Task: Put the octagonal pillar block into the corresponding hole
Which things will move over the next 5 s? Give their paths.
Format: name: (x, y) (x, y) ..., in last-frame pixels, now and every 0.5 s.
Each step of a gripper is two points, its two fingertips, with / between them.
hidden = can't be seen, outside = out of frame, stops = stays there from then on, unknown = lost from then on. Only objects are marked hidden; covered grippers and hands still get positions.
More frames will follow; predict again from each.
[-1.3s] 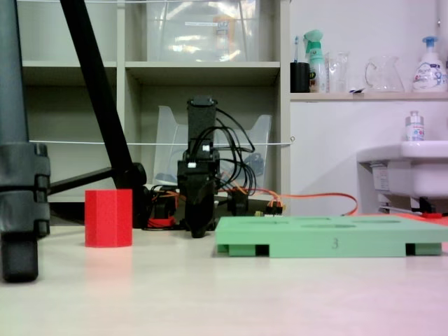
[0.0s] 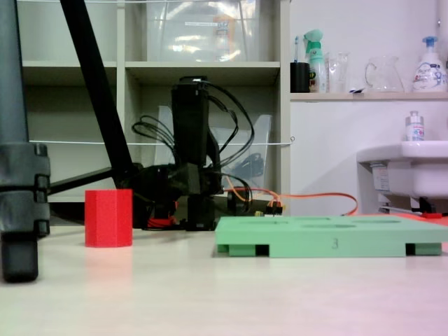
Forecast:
red octagonal block: (109, 218) (107, 218) (107, 218) (110, 210) (120, 188) (240, 147) (287, 162) (317, 180) (327, 194) (330, 202) (329, 216)
black robot gripper: (167, 180)/(133, 183) (151, 195)/(119, 194) (129, 203)/(102, 201) (124, 200)/(91, 202) (138, 180)/(93, 189) (212, 145)/(270, 138) (260, 161)/(317, 154) (290, 177)/(347, 172) (302, 189)/(358, 185) (304, 198)/(361, 195) (298, 199)/(361, 197)

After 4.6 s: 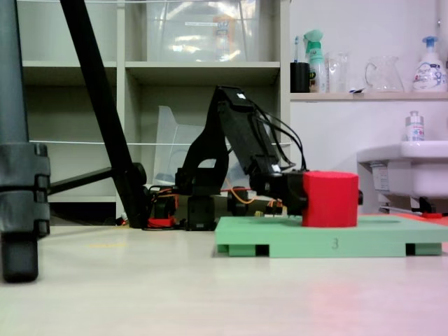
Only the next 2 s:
red octagonal block: (330, 204) (329, 219) stops
black robot gripper: (305, 200)/(361, 197) (297, 199)/(361, 197) (256, 133)/(263, 129) (218, 195)/(223, 193) (195, 232)/(198, 232)

